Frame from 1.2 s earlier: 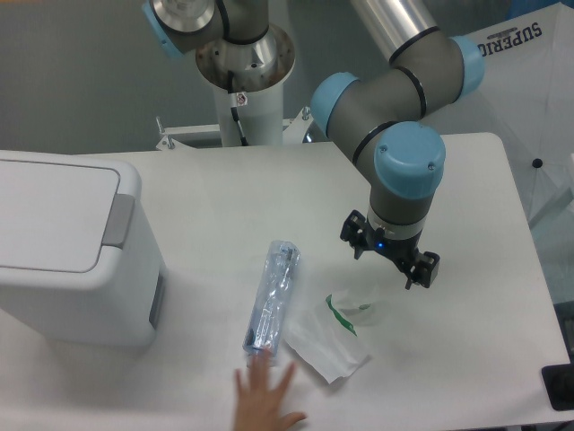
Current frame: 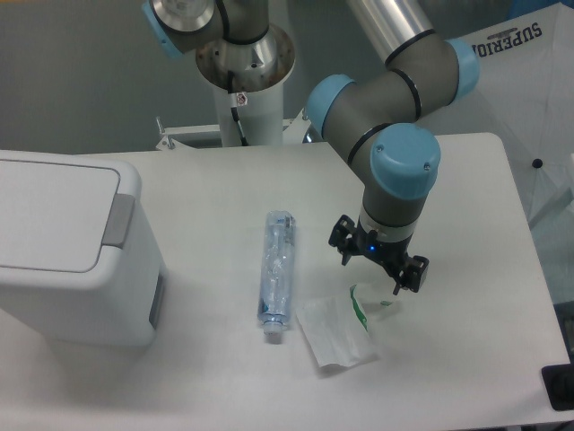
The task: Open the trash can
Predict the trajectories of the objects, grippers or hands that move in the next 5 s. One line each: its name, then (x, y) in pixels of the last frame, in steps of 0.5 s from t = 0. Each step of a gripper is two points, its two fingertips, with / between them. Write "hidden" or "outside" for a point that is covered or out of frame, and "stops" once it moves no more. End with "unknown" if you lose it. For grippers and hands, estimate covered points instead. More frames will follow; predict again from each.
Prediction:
white trash can lid: (50, 215) (50, 215) (50, 215) (50, 215) (50, 215) (50, 215) (50, 215) (50, 215) (50, 215) (33, 191) (18, 171)
gripper: (398, 289)/(350, 261) (385, 290)/(336, 267) (355, 276)/(301, 254) (271, 269)/(211, 244) (196, 266)/(136, 232) (177, 262)/(117, 226) stops

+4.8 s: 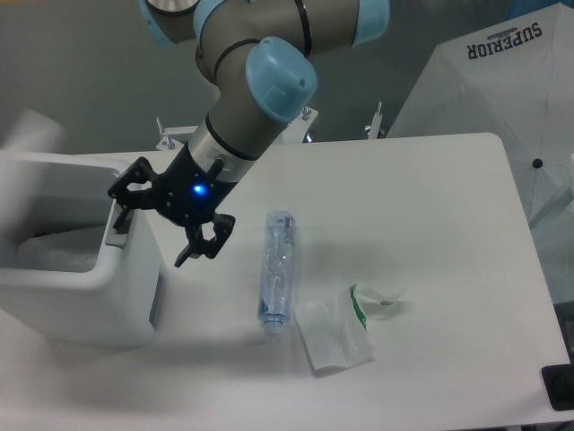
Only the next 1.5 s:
gripper: (177, 262)/(120, 227) (177, 261)/(119, 226) (216, 261)/(153, 226) (283, 280)/(221, 257)

